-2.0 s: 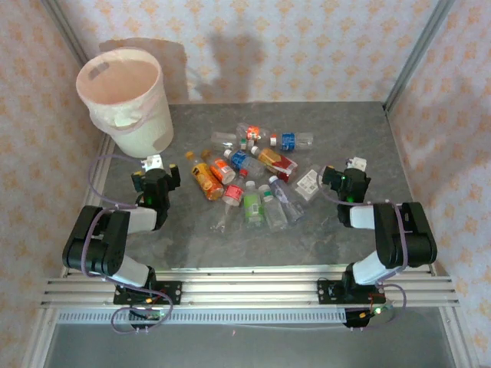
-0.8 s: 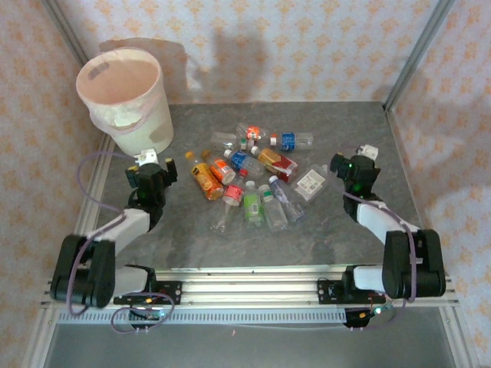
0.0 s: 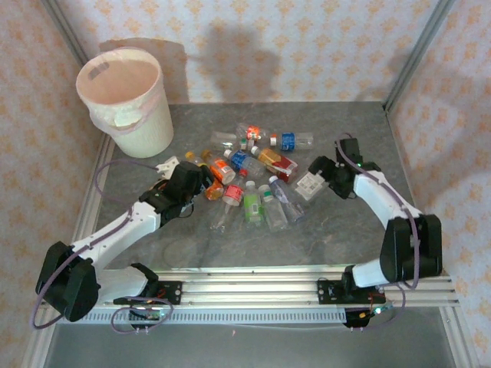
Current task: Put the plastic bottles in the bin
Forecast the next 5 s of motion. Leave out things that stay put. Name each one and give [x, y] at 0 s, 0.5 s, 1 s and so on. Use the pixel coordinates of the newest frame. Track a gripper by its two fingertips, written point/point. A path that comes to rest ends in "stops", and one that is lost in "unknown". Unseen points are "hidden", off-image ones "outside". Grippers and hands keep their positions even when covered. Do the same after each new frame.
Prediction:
clear square bottle with white label: [310, 184] [308, 184] [305, 182] [302, 182] [307, 187] [312, 188] [314, 178] [298, 167] [281, 156] [272, 156] [264, 156]
robot's left gripper: [182, 188]/[204, 173] [171, 194]/[194, 177] [169, 199]/[192, 182] [174, 199]/[197, 184] [176, 194]/[199, 179] [180, 196]/[203, 181] [205, 182]/[228, 170] [253, 162]/[272, 158] [255, 156]/[273, 153] stops
robot's right gripper: [315, 171]/[336, 187] [303, 172]/[322, 190] [298, 172]/[317, 190] [292, 171]/[310, 188] [300, 177]/[320, 194] [302, 187]/[324, 201] [307, 176]/[326, 184] [272, 176]/[289, 172] [269, 174]/[287, 169] [266, 173]/[284, 168] [258, 177]/[274, 170]

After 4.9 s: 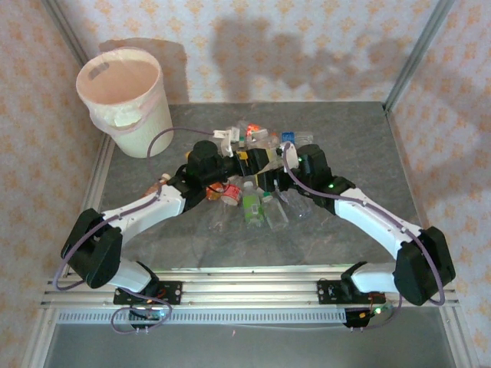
clear square bottle with white label: [265, 156] [262, 156] [241, 143] [148, 80] [119, 64] [117, 76] [125, 93] [138, 102] hidden hidden hidden
white bin with liner: [127, 103] [127, 103] [127, 103] [127, 103] [127, 103] [127, 103] [127, 111] [127, 119] stops
robot's left gripper: [254, 154]/[271, 153] [260, 154]/[272, 153] [240, 147]/[252, 144] [142, 81]/[158, 72] [103, 62]/[116, 52] [118, 80]/[127, 69] [115, 101]/[123, 88] [128, 101]/[137, 86] [129, 99]/[143, 78] [135, 70]/[162, 57] [130, 160]/[161, 149]
robot's right gripper: [258, 176]/[275, 169] [258, 178]/[274, 170] [260, 169]/[282, 157] [277, 153]/[304, 148] [283, 150]/[311, 149] [283, 155]/[311, 156] [276, 158]/[303, 159] [272, 158]/[298, 159] [272, 157]/[298, 159] [274, 150]/[300, 152] [283, 146]/[310, 151]

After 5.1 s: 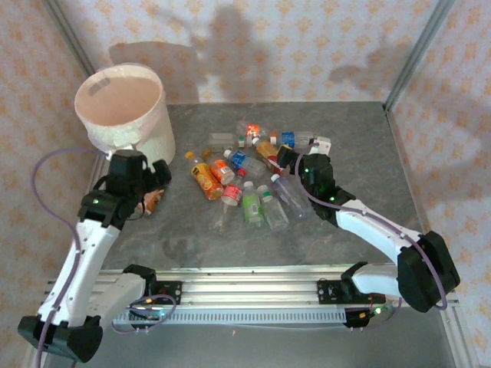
brown-label bottle: [153, 195] [153, 195] [156, 194] [159, 194] [164, 192] [166, 171] [164, 129] [125, 84] [104, 73] hidden [123, 129]
robot's left gripper: [130, 179]/[160, 167] [125, 198]/[152, 187] [141, 202]/[166, 191] [150, 203]/[174, 194] [158, 202]/[173, 197] [161, 185]/[176, 182] [166, 147]/[180, 143] [128, 93]/[145, 85] [100, 91]/[116, 84] [102, 109]/[117, 106] [93, 109]/[117, 103]
robot's right gripper: [286, 147]/[312, 153] [293, 148]/[319, 156] [299, 149]/[325, 157] [298, 150]/[324, 158] [300, 149]/[326, 158] [300, 145]/[326, 153] [303, 144]/[330, 153] [318, 145]/[345, 156] [321, 151]/[348, 162] [324, 153]/[351, 164] [327, 154]/[354, 166]

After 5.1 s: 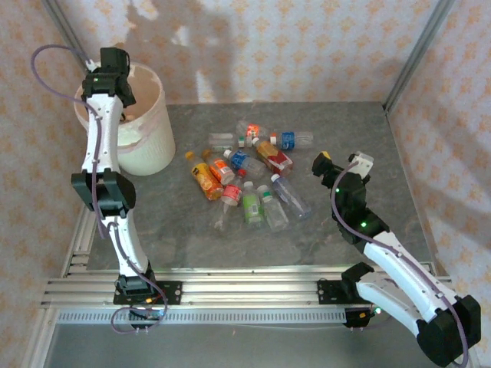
bluish clear bottle with white cap: [291, 196] [291, 196] [291, 196] [292, 194] [292, 192] [294, 179] [278, 165] [271, 159] [259, 151] [207, 111] [159, 72]
robot's left gripper: [92, 106]/[117, 99] [112, 91]/[138, 73] [197, 130]/[219, 121] [205, 153]/[228, 145] [203, 157]/[226, 148] [217, 160]/[238, 151] [250, 158]/[266, 152] [269, 161]/[285, 157] [271, 155]/[282, 153] [250, 143]/[261, 140] [138, 55]/[157, 48]
robot's right gripper: [327, 154]/[354, 166] [311, 174]/[339, 180] [296, 195]/[322, 194] [293, 198]/[316, 197] [290, 202]/[310, 202] [296, 201]/[311, 201] [272, 183]/[284, 182] [263, 179]/[274, 176] [263, 182]/[273, 178] [261, 175]/[281, 167] [288, 152]/[314, 152]

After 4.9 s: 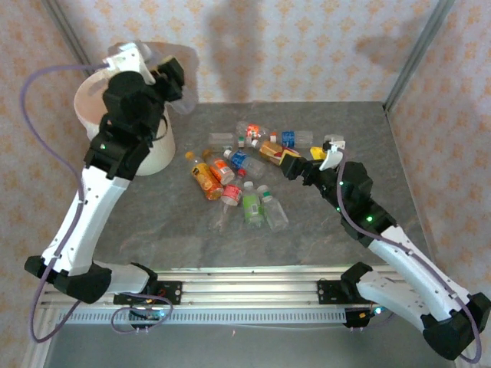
bluish clear bottle with white cap: [165, 79] [137, 56] [120, 72] [119, 89] [129, 107] [130, 110] hidden [130, 110] stops
clear bottle with green neck band: [272, 209] [272, 209] [272, 209] [272, 209] [272, 209] [272, 209] [272, 209] [272, 209] [273, 208] [274, 204] [272, 187]
robot's left gripper: [155, 67]/[172, 61] [112, 48]/[128, 40] [102, 75]/[111, 62] [114, 95]/[122, 73] [107, 79]/[118, 52] [116, 78]/[136, 52] [159, 141]/[184, 122] [163, 161]/[188, 143] [164, 163]/[189, 146] [166, 164]/[190, 147] [170, 163]/[194, 146]
robot's right gripper: [286, 152]/[311, 149] [299, 151]/[324, 156] [312, 157]/[338, 165] [314, 159]/[340, 168] [318, 159]/[343, 171] [315, 159]/[339, 172] [291, 172]/[316, 181] [272, 203]/[296, 204] [267, 214]/[290, 212] [273, 215]/[293, 214] [282, 210]/[298, 209]

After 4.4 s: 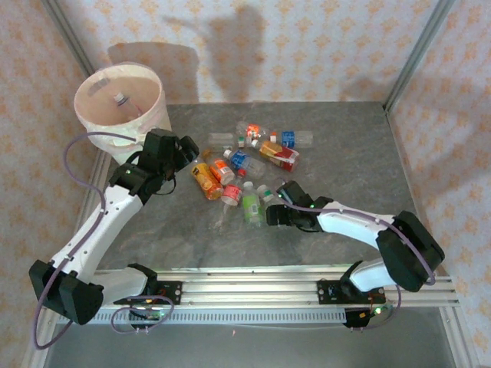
clear bottle with green neck band: [275, 207] [272, 190] [270, 173] [256, 160] [236, 149] [229, 144] [224, 141] [206, 116] [161, 82] [119, 67] hidden
robot's left gripper: [165, 163]/[189, 146] [169, 163]/[193, 146] [183, 159]/[206, 143] [206, 150]/[225, 138] [227, 153]/[247, 144] [233, 151]/[244, 146] [227, 149]/[238, 143] [210, 130]/[224, 125] [154, 82]/[171, 76] [101, 82]/[118, 75] [97, 96]/[113, 91]
robot's right gripper: [272, 215]/[293, 214] [280, 213]/[296, 213] [279, 195]/[294, 194] [249, 166]/[262, 165] [232, 163]/[244, 160] [231, 162]/[242, 158] [228, 165]/[248, 157] [258, 156]/[285, 152] [268, 156]/[296, 155] [269, 156]/[297, 156] [270, 158]/[298, 159]

